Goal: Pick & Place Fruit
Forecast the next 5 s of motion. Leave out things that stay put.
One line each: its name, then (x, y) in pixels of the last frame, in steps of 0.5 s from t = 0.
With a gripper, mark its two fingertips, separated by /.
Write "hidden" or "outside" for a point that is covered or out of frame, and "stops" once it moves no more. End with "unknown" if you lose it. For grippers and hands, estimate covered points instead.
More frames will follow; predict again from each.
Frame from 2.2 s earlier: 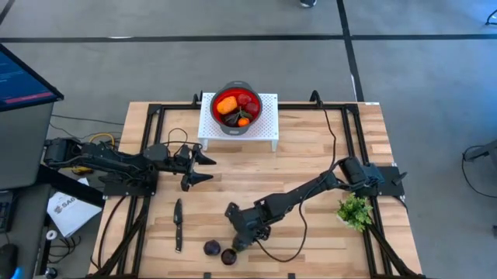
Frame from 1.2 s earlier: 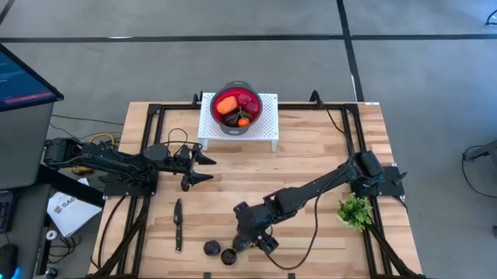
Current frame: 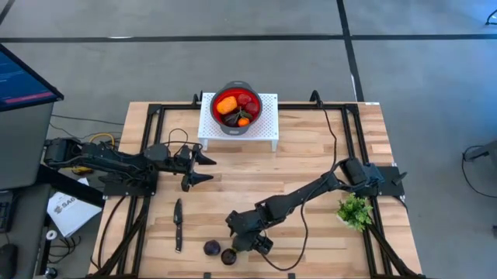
purple mangosteen with green cap: (241, 243) (241, 242) (239, 228) (243, 199) (242, 187) (240, 186) (240, 185) (239, 186) stops
robot's left gripper: (217, 164)/(214, 177) (217, 164)/(214, 177) (217, 164)/(214, 177) (217, 167)/(213, 181) (222, 180)/(217, 198) (240, 181)/(235, 202) (240, 178)/(237, 196) (240, 176)/(237, 198) (240, 178)/(237, 196) (240, 177)/(237, 194) (239, 179)/(237, 192)
robot's right gripper: (247, 250)/(231, 236) (247, 248)/(235, 238) (242, 236)/(235, 224) (244, 204)/(243, 193) (243, 187)/(241, 177) (242, 190)/(239, 181) stops

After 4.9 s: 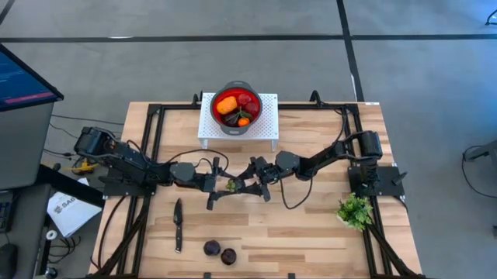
purple mangosteen with green cap: (236, 185) (228, 178) (226, 135) (230, 110) stops
dark purple plum: (212, 248) (212, 248) (212, 248) (212, 248) (212, 248) (212, 248) (212, 248) (212, 248) (212, 248) (212, 247) (217, 224)
robot's left gripper: (239, 179)/(238, 191) (234, 179)/(233, 191) (222, 130)/(225, 144) (232, 99)/(237, 112) (229, 97)/(235, 113) (219, 90)/(229, 108) (215, 154)/(212, 172) (206, 220)/(195, 236) (215, 238)/(205, 254) (216, 240)/(209, 256) (218, 235)/(215, 243)
robot's right gripper: (238, 190)/(235, 180) (245, 182)/(246, 170) (232, 184)/(236, 172) (217, 191)/(222, 178) (217, 192)/(222, 178) (217, 191)/(222, 178) (218, 190)/(223, 177) (223, 191)/(229, 177) (223, 190)/(229, 177) (223, 197)/(229, 184) (223, 198)/(229, 184)

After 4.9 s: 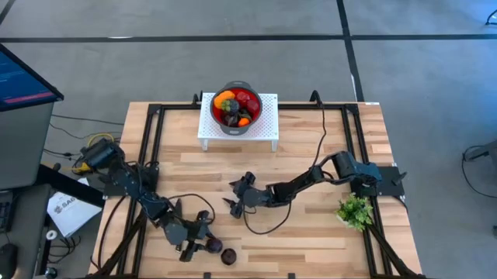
dark purple plum: (214, 246) (225, 166) (238, 107) (243, 111) stops
dark maroon round fruit: (228, 257) (228, 257) (228, 257) (228, 257) (228, 257) (228, 257) (228, 257) (228, 255) (226, 246) (223, 226) (219, 211)
robot's left gripper: (216, 241)/(212, 250) (225, 167)/(225, 178) (234, 105)/(238, 113) (239, 106)/(244, 116) (237, 103)/(244, 116) (227, 123)/(228, 139) (218, 175)/(214, 191) (213, 187)/(210, 201) (213, 186)/(210, 200) (214, 185)/(210, 199) (212, 202)/(205, 217)
robot's right gripper: (223, 198)/(229, 184) (223, 191)/(230, 177) (223, 185)/(230, 173) (223, 186)/(230, 173) (223, 186)/(230, 173) (218, 194)/(223, 181) (235, 254)/(223, 240) (232, 262)/(221, 247) (231, 258)/(221, 245) (223, 235)/(221, 225) (220, 214)/(221, 205)

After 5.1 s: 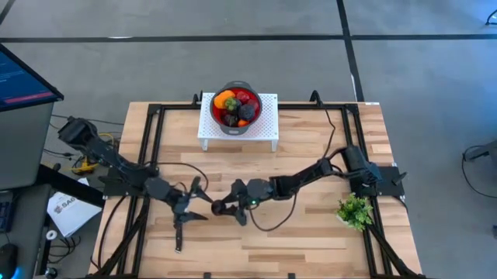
dark maroon round fruit: (218, 208) (217, 209) (216, 208) (217, 200) (215, 141) (221, 114) (224, 116) stops
robot's left gripper: (214, 203)/(208, 218) (223, 202)/(217, 218) (223, 202)/(218, 214) (223, 194)/(220, 208) (215, 123)/(222, 137) (221, 106)/(230, 118) (221, 104)/(231, 118) (211, 111)/(220, 128) (210, 138)/(213, 151) stops
robot's right gripper: (219, 212)/(220, 203) (218, 215)/(218, 206) (218, 213)/(217, 205) (226, 213)/(228, 203) (222, 207)/(227, 197) (221, 208)/(227, 197) (221, 208)/(227, 197) (221, 209)/(227, 198) (236, 203)/(236, 199) (278, 183)/(278, 182) (297, 173)/(297, 173)

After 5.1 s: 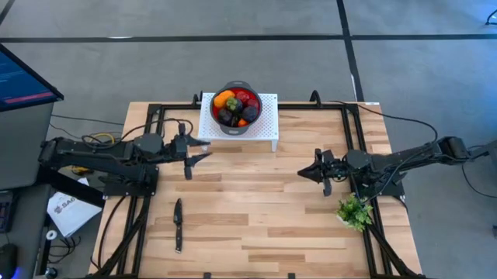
black knife: (179, 225) (179, 225) (179, 225) (180, 224) (187, 217) (197, 199) (203, 179) (207, 152) (210, 124) (213, 117) (213, 118)
robot's left gripper: (211, 143)/(213, 151) (194, 193)/(193, 199) (169, 224)/(178, 228) (177, 233)/(185, 236) (178, 226)/(181, 228) (193, 208)/(196, 211) (199, 188)/(202, 190) (198, 151)/(201, 151) (210, 133)/(212, 131) (209, 124)/(212, 122) (209, 121)/(210, 122)
robot's right gripper: (297, 173)/(297, 173) (293, 172)/(293, 172) (287, 172)/(287, 172) (284, 174)/(284, 174) (284, 177)/(284, 177) (285, 178)/(285, 178) (285, 178)/(285, 178) stops

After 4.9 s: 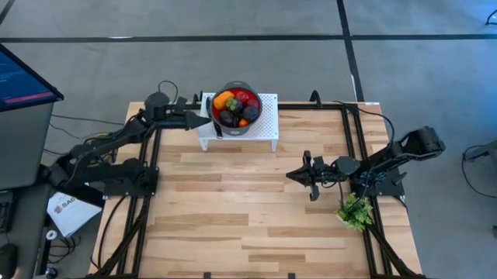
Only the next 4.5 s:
robot's left gripper: (211, 122)/(212, 121) (198, 118)/(197, 122) (197, 118)/(197, 122) (197, 116)/(197, 120) (197, 114)/(198, 117) (197, 114)/(198, 117) (197, 114)/(198, 118) (197, 114)/(197, 117) (194, 119)/(194, 124) (191, 149)/(190, 155)
robot's right gripper: (285, 176)/(285, 176) (295, 163)/(295, 163) (302, 165)/(302, 165) (314, 173)/(314, 173) (313, 171)/(313, 171) stops

